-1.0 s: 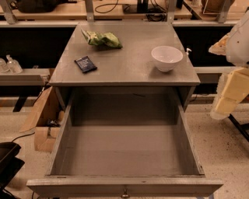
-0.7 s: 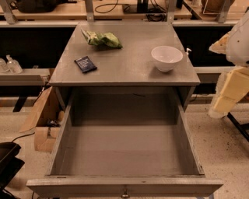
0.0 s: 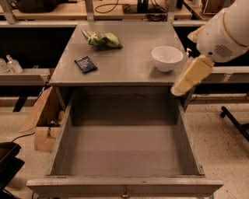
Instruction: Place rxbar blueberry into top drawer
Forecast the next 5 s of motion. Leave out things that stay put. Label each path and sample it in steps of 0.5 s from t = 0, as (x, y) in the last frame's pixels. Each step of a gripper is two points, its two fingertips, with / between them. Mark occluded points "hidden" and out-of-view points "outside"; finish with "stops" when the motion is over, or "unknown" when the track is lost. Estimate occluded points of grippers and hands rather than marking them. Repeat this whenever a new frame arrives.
dark blue rxbar blueberry bar: (86, 65) (86, 65) (86, 65) (86, 65) (86, 65) (86, 65) (86, 65) (86, 65) (85, 65) (87, 63) (92, 61)
robot gripper with yellow fingers: (176, 92)/(189, 37) (143, 59)/(168, 19) (128, 45)/(160, 14) (119, 46)/(150, 17) (101, 53)/(130, 30) (88, 58)/(116, 40) (81, 65)/(110, 49) (78, 70)/(106, 56) (80, 69)/(96, 60) (84, 67)/(89, 61) (88, 65)/(93, 60)

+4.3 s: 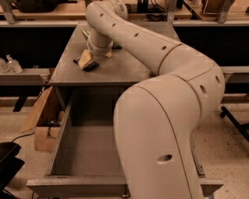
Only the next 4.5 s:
dark blue rxbar blueberry bar: (86, 63) (90, 62) (94, 60) (102, 57) (106, 59) (103, 90) (116, 119) (126, 125) (129, 127) (130, 125)
robot gripper with yellow fingers: (82, 67)/(88, 62) (87, 66)/(92, 60) (91, 64)/(95, 59) (99, 61)/(103, 56) (104, 63)/(107, 57) (101, 95)/(104, 88) (115, 125)/(118, 118) (126, 131)/(129, 124) (130, 134)/(133, 126) (131, 132)/(135, 123)

